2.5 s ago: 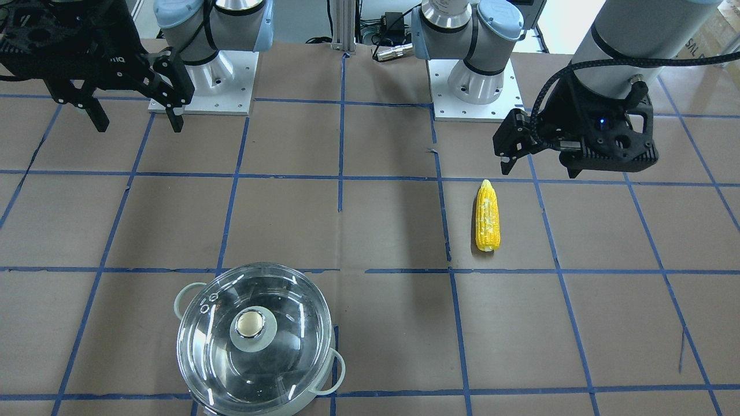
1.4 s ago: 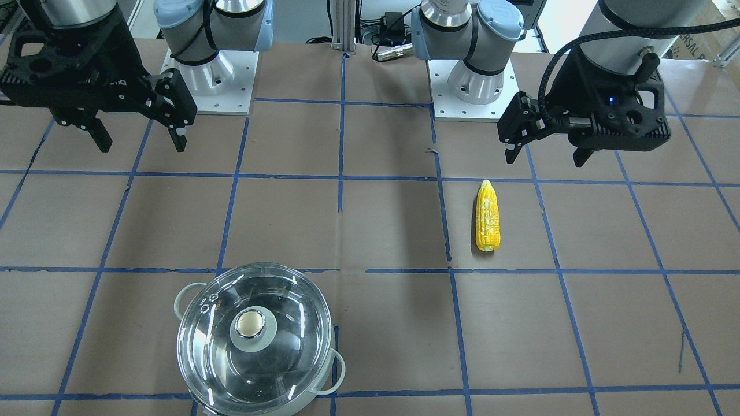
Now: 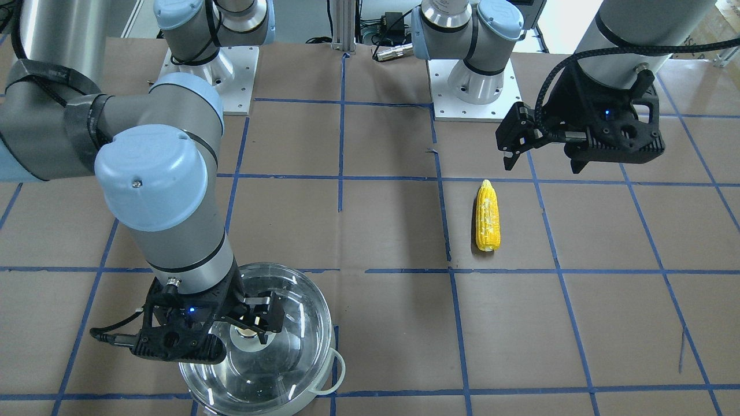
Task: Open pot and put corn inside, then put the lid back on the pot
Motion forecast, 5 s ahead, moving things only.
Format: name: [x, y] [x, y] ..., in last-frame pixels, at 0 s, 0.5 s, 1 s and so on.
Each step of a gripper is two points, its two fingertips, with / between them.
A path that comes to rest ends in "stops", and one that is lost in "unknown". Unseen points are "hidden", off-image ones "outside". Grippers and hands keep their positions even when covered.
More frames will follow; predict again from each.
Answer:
glass pot lid with knob: [254, 336] [254, 336] [254, 336] [254, 336] [254, 336] [254, 336] [254, 335] [251, 330] [249, 326] [228, 249] [204, 157]
robot's left gripper: [571, 169]/[509, 166] [571, 169]/[509, 166] [570, 170]/[509, 167] [570, 170]/[509, 168] [570, 171]/[509, 168] [570, 170]/[509, 168] [570, 170]/[509, 167] [571, 169]/[509, 166] [573, 168]/[512, 166] [575, 181]/[521, 176] [543, 200]/[497, 195]
robot's right gripper: [262, 338]/[200, 334] [266, 343]/[207, 336] [276, 352]/[218, 345] [277, 351]/[219, 345] [278, 336]/[222, 331] [279, 330]/[224, 325] [273, 332]/[231, 328] [268, 333]/[237, 331] [264, 325]/[233, 322] [243, 279]/[210, 276] [211, 166]/[172, 163]

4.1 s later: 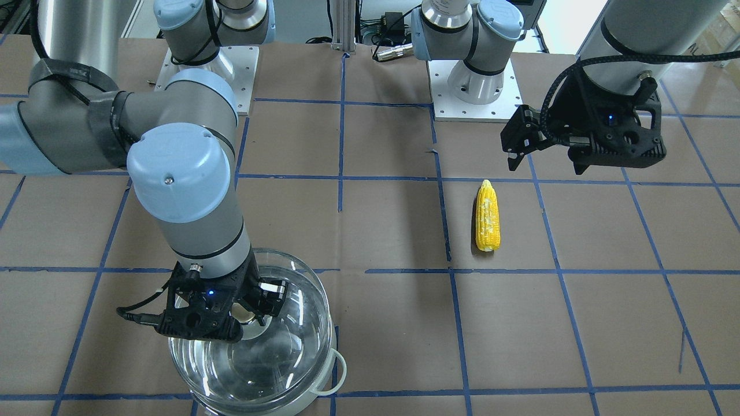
glass pot lid with knob: [249, 325] [224, 233] [200, 141] [189, 98] [193, 111] [196, 124] [199, 132] [198, 134] [195, 138] stops
yellow corn cob: [487, 216] [487, 216] [487, 216] [487, 216] [487, 216] [487, 216] [473, 224] [435, 246] [365, 303] [317, 328] [295, 337]
robot's left gripper: [574, 169]/[513, 166] [572, 185]/[519, 179] [538, 204]/[493, 198] [515, 230]/[475, 223] [504, 235]/[468, 228] [495, 236]/[477, 233] [490, 240]/[477, 239] [447, 268]/[432, 267] [375, 313]/[358, 312] [325, 342]/[308, 340] [305, 344]/[288, 342]
robot's right gripper: [262, 320]/[231, 318] [238, 265]/[203, 262] [207, 141]/[167, 137] [209, 81]/[170, 78] [216, 101]/[182, 98] [213, 113]/[179, 110] [210, 120]/[177, 117] [211, 121]/[177, 119] [207, 127]/[174, 125] stops

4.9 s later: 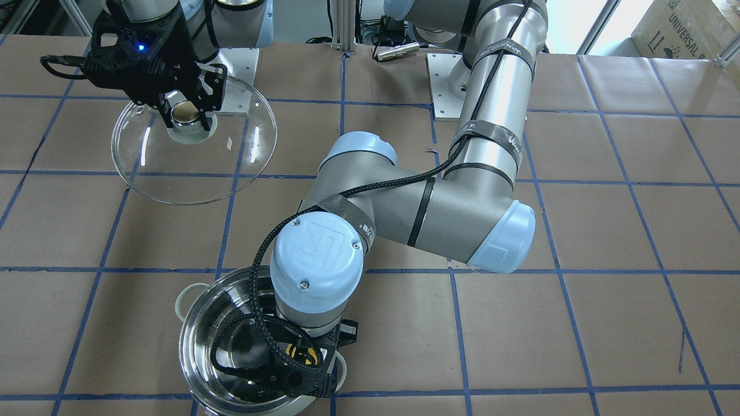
glass pot lid with knob: [194, 140] [195, 139] [195, 139] [196, 143] [202, 166] [208, 189] [219, 232] [238, 309] [241, 322] [243, 333] [245, 342]
yellow corn cob: [298, 336] [278, 340] [257, 343] [241, 346] [243, 346] stops
robot's left gripper: [307, 343]/[290, 341] [290, 356]/[273, 353] [291, 355]/[267, 351] [312, 355]/[255, 346] [353, 329]/[294, 322] [430, 286]/[368, 284] [505, 216]/[445, 214] [534, 180]/[475, 176] [542, 172]/[482, 170] [544, 177]/[485, 177] [544, 179]/[485, 179]
robot's right gripper: [206, 128]/[174, 126] [206, 128]/[174, 126] [207, 128]/[174, 125] [208, 128]/[176, 126] [209, 138]/[176, 136] [220, 178]/[187, 176] [239, 241]/[206, 242] [254, 300]/[221, 301] [256, 327]/[224, 329] [256, 336]/[224, 337] [259, 335]/[227, 337]

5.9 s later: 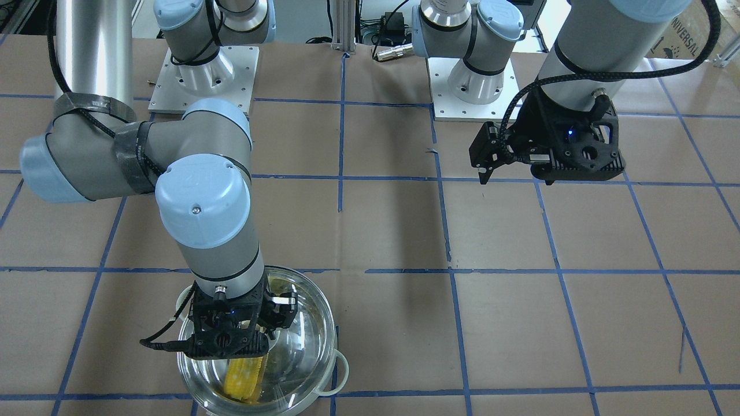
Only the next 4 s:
robot's right gripper: [271, 334]/[239, 336] [268, 334]/[236, 336] [267, 333]/[236, 334] [272, 332]/[237, 334] [273, 332]/[213, 336] [256, 313]/[187, 317] [222, 219]/[151, 220] [198, 143]/[134, 140] [206, 122]/[144, 120]

